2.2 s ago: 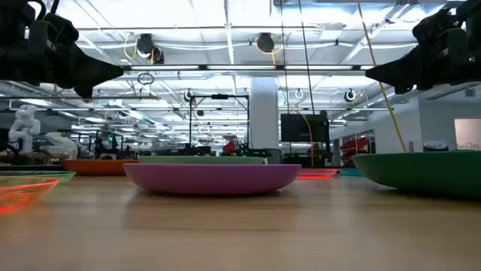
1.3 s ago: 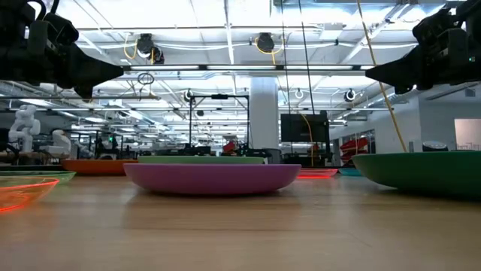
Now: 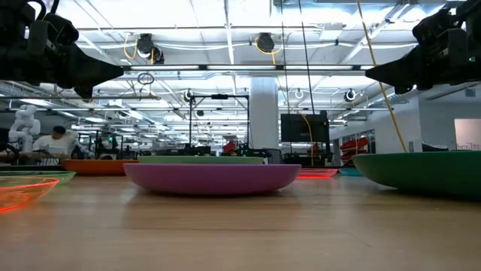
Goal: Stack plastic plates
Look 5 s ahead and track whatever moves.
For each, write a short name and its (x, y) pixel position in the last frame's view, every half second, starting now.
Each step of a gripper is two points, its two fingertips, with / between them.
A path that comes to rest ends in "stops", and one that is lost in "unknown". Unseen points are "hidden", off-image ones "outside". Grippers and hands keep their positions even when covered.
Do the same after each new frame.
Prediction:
robot's left gripper: (122, 73)/(122, 72) (122, 73)/(122, 72) (122, 57)/(122, 57) (116, 23)/(116, 22) (112, 12)/(112, 12) (128, 52)/(128, 52) (130, 70)/(130, 70) stops
robot's right gripper: (367, 73)/(367, 73) (367, 73)/(367, 73) (367, 73)/(367, 73) (364, 51)/(363, 51) (345, 50)/(345, 51) (314, 68)/(314, 68) (286, 91)/(287, 91) (253, 111)/(253, 111) (248, 135)/(249, 136) (246, 138)/(255, 140) (245, 164)/(256, 165)

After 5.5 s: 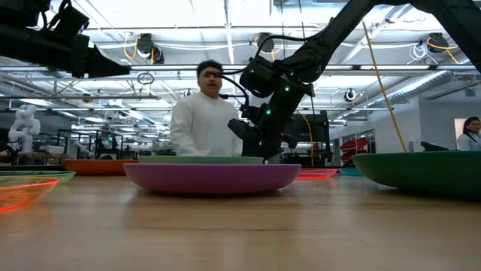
light green plastic plate: (201, 166) (198, 165) (195, 166) (194, 156) (204, 122) (289, 67) (413, 60) (431, 103) (448, 146) (455, 163) (455, 163)
robot's right gripper: (242, 165)/(252, 166) (239, 174)/(249, 174) (236, 170)/(241, 171) (231, 158)/(232, 158) (233, 117)/(233, 117) (269, 76)/(269, 77) (357, 107)/(357, 107) (390, 125)/(389, 128) (408, 134)/(409, 141) (370, 99)/(371, 111) (383, 123)/(381, 130)

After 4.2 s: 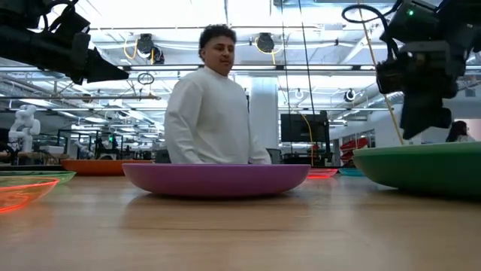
robot's left gripper: (129, 76)/(129, 76) (129, 75)/(129, 75) (130, 73)/(130, 73) (130, 34)/(130, 33) (144, 33)/(144, 33) (154, 51)/(154, 50) (157, 61)/(157, 60) (171, 87)/(171, 87) (136, 143)/(136, 143) (120, 145)/(120, 145) (121, 145)/(121, 145)
robot's right gripper: (396, 124)/(399, 135) (373, 106)/(372, 116) (373, 117)/(370, 123) (342, 115)/(341, 118) (322, 96)/(322, 99) (311, 82)/(313, 85) (311, 84)/(312, 87) (310, 87)/(312, 90) (311, 89)/(312, 92) (314, 94)/(316, 96) (316, 97)/(318, 99)

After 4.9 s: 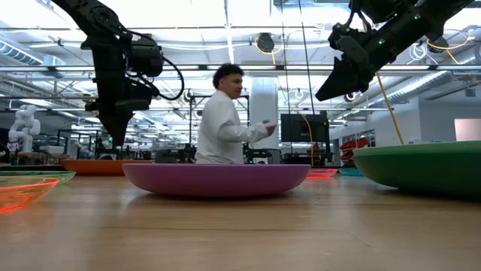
opaque orange plastic plate: (107, 167) (107, 167) (107, 167) (107, 167) (107, 163) (106, 163) (129, 162) (158, 154) (188, 136) (200, 125) (206, 118)
robot's left gripper: (121, 145)/(121, 145) (119, 145)/(123, 146) (125, 145)/(131, 146) (125, 163)/(131, 165) (128, 172)/(134, 175) (129, 172)/(133, 175) (137, 167)/(137, 167) (162, 155)/(162, 155) (185, 136)/(185, 136) (198, 125)/(198, 125) (197, 121)/(196, 122)
robot's right gripper: (316, 96)/(317, 98) (317, 99)/(319, 100) (317, 99)/(319, 100) (317, 99)/(319, 100) (319, 100)/(320, 102) (320, 101)/(321, 103) (320, 101)/(321, 103) (318, 101)/(321, 103) (285, 100)/(288, 106) (258, 101)/(262, 104) (255, 71)/(253, 70)

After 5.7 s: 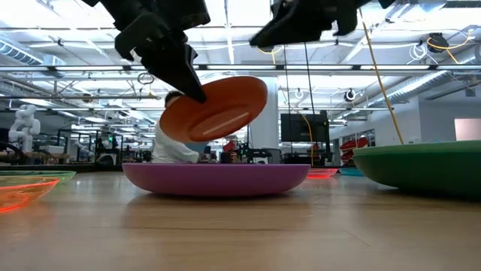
opaque orange plastic plate: (213, 109) (215, 108) (216, 109) (221, 103) (224, 98) (226, 98) (227, 98) (236, 98) (260, 99) (299, 84) (370, 85)
robot's left gripper: (206, 98)/(206, 98) (206, 96)/(206, 96) (207, 94)/(207, 94) (213, 89)/(212, 89) (214, 88)/(213, 87) (213, 89)/(212, 88) (215, 88)/(214, 87) (212, 93)/(209, 90) (206, 74)/(197, 72) (192, 46)/(186, 42) (186, 54)/(180, 50)
robot's right gripper: (256, 49)/(251, 48) (255, 86)/(250, 81) (250, 99)/(246, 93) (250, 98)/(248, 96) (251, 99)/(251, 98) (253, 99)/(253, 99) (254, 99)/(253, 99) (254, 100)/(254, 99) (269, 100)/(268, 100) (316, 78)/(315, 78) (390, 60)/(390, 60)

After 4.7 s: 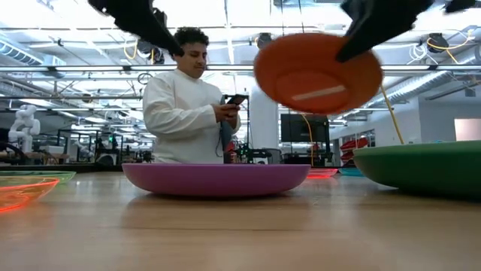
opaque orange plastic plate: (318, 74) (398, 92) (447, 103) (463, 104) hidden hidden hidden hidden hidden hidden hidden
robot's left gripper: (183, 55)/(177, 51) (189, 51)/(184, 46) (189, 51)/(184, 46) (189, 51)/(184, 46) (189, 51)/(184, 46) (187, 53)/(183, 47) (185, 58)/(181, 51) (187, 85)/(183, 83) (193, 121)/(189, 125) (200, 125)/(197, 128) (201, 147)/(202, 147)
robot's right gripper: (337, 58)/(336, 58) (425, 66)/(424, 66) (469, 67)/(467, 68) (479, 60)/(471, 67) outside/(468, 66) (452, 54)/(442, 64) (408, 51)/(403, 58) (381, 54)/(378, 58) (360, 58)/(358, 60) stops

